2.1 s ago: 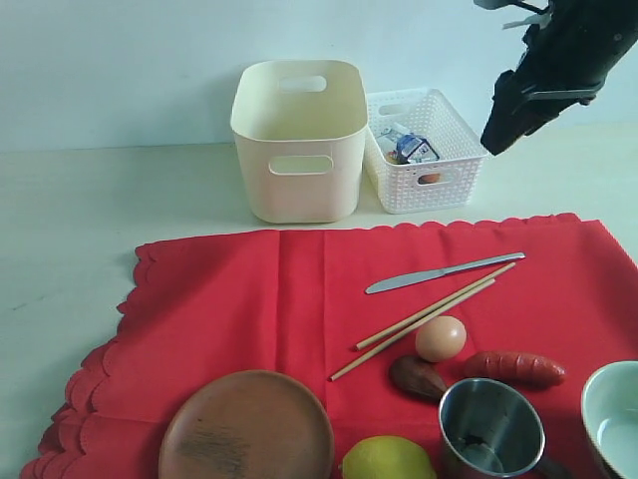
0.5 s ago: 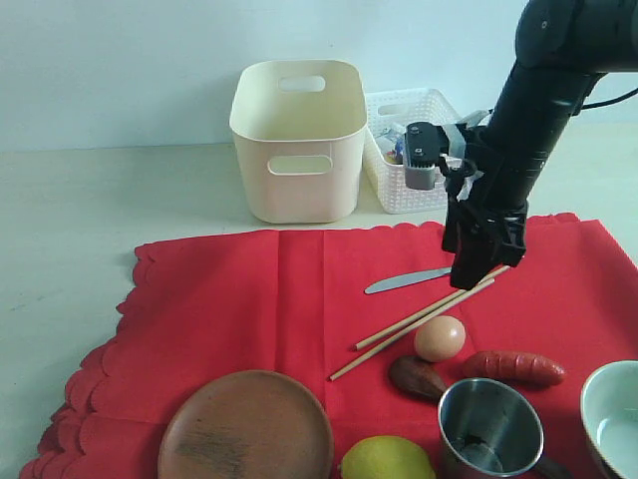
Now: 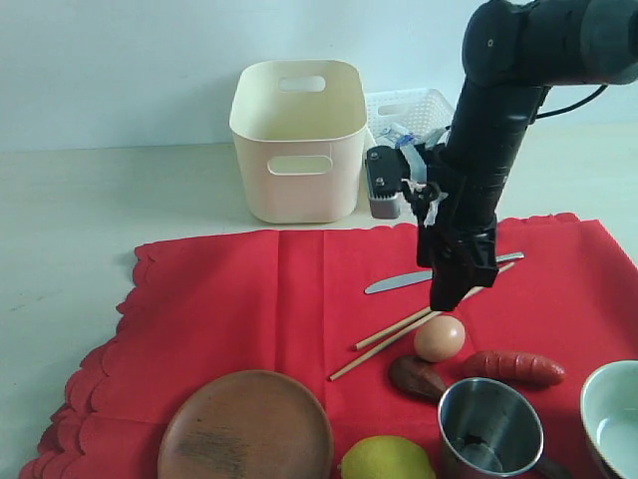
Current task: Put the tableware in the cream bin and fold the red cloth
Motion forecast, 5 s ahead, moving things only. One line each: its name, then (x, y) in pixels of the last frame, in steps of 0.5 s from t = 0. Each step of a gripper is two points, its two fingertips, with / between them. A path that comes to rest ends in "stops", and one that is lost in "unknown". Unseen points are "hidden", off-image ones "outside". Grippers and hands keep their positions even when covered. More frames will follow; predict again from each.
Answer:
brown egg: (441, 338) (441, 338) (440, 339) (439, 324) (432, 251) (418, 127) (419, 121) (423, 143) (424, 159) (426, 174) (427, 181)
robot's right gripper: (438, 306)/(426, 264) (463, 352)/(447, 308) (450, 362)/(437, 322) (448, 355)/(437, 319) (434, 295)/(430, 257) (395, 152)/(418, 120) (421, 108)/(455, 95) (399, 150)/(428, 138) (400, 160)/(428, 148) (396, 163)/(432, 150) (400, 135)/(439, 123)

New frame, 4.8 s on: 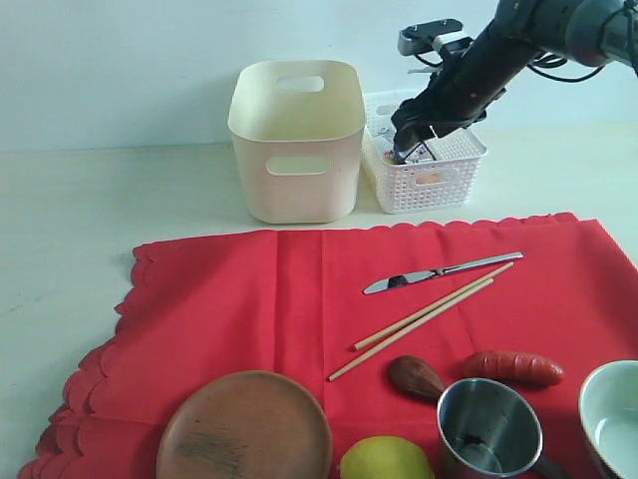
wooden chopstick: (412, 329) (412, 329) (412, 329) (412, 329) (412, 329) (412, 329) (412, 329) (412, 329) (412, 329) (411, 326) (409, 314)
robot's right gripper: (397, 146)/(435, 133) (405, 135)/(445, 125) (414, 121)/(455, 114) (447, 178)/(489, 165) (456, 238)/(485, 215) (461, 281)/(456, 242) (505, 310)/(481, 270) (470, 296)/(450, 266) (466, 297)/(447, 266) (468, 316)/(450, 287) (464, 309)/(458, 299)

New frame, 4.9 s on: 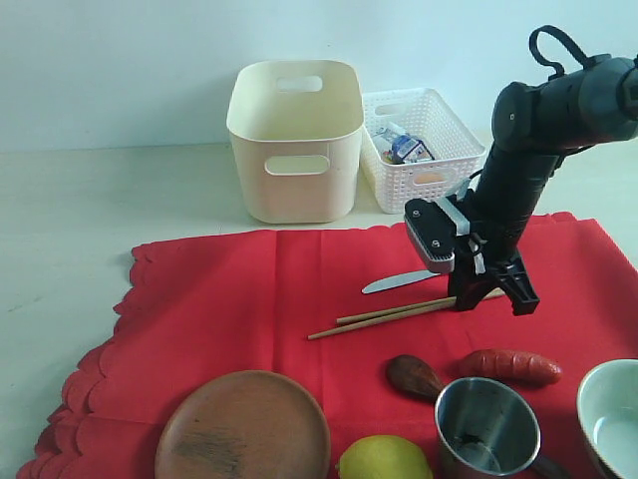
red sausage: (512, 368) (512, 368) (512, 368) (512, 368) (512, 368) (507, 365) (490, 298) (455, 186) (418, 96) (411, 109) (402, 133)
robot's right gripper: (464, 308)/(458, 298) (467, 307)/(461, 297) (469, 310)/(461, 296) (480, 283)/(465, 237) (521, 369)/(514, 330) (512, 384)/(513, 357) (486, 325)/(495, 301) (450, 183)/(475, 169) (402, 104)/(427, 96) (400, 114)/(423, 108) (393, 152)/(413, 145)

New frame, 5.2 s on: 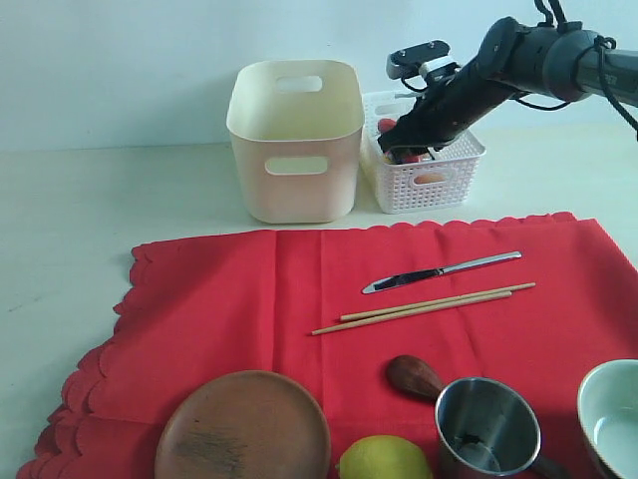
red sausage: (400, 143) (393, 164) stops
robot's right gripper: (392, 153)/(413, 145) (388, 134)/(422, 122) (400, 114)/(432, 104) (415, 119)/(447, 112) (442, 180)/(476, 170) (408, 189)/(434, 170) (358, 368)/(364, 311) outside/(382, 387) outside/(384, 414) outside/(387, 439) outside/(396, 449)

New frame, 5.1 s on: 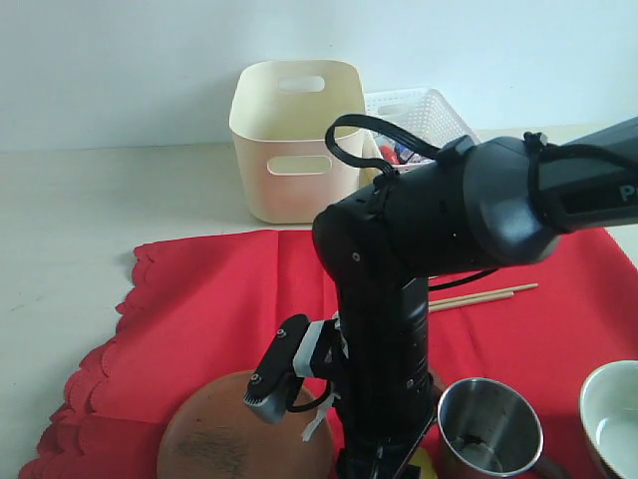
yellow lemon: (391, 469) (386, 432) (396, 338) (428, 212) (504, 125) (528, 122) (486, 121) (444, 121) (438, 135) (441, 146) (445, 163)
robot's right gripper: outside/(396, 449) outside/(393, 412) (380, 400)/(396, 327) (411, 258)/(445, 191) (483, 151)/(539, 106) (487, 122)/(546, 107) (408, 118)/(456, 108) (417, 119)/(457, 112) (414, 135)/(451, 124) (415, 140)/(452, 127) (412, 141)/(455, 125)

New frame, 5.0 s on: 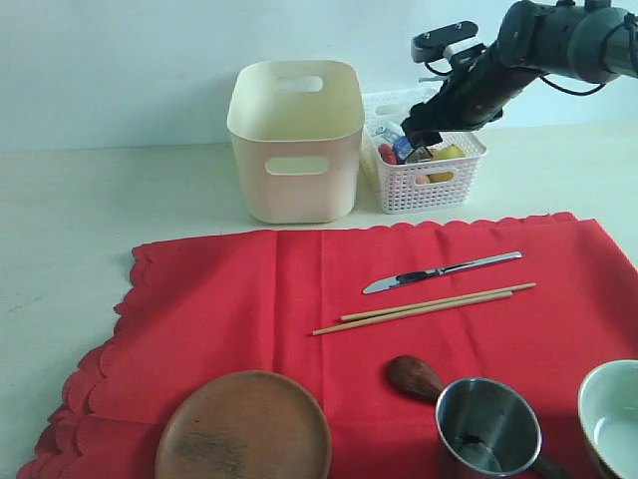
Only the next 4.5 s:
robot's right gripper: (412, 141)/(455, 125) (419, 108)/(466, 92) (449, 92)/(501, 75) (482, 64)/(542, 48) (523, 109)/(589, 89) (513, 192)/(572, 168) (490, 269)/(516, 227) (495, 304)/(497, 263) (480, 309)/(473, 275) (468, 311)/(465, 297)

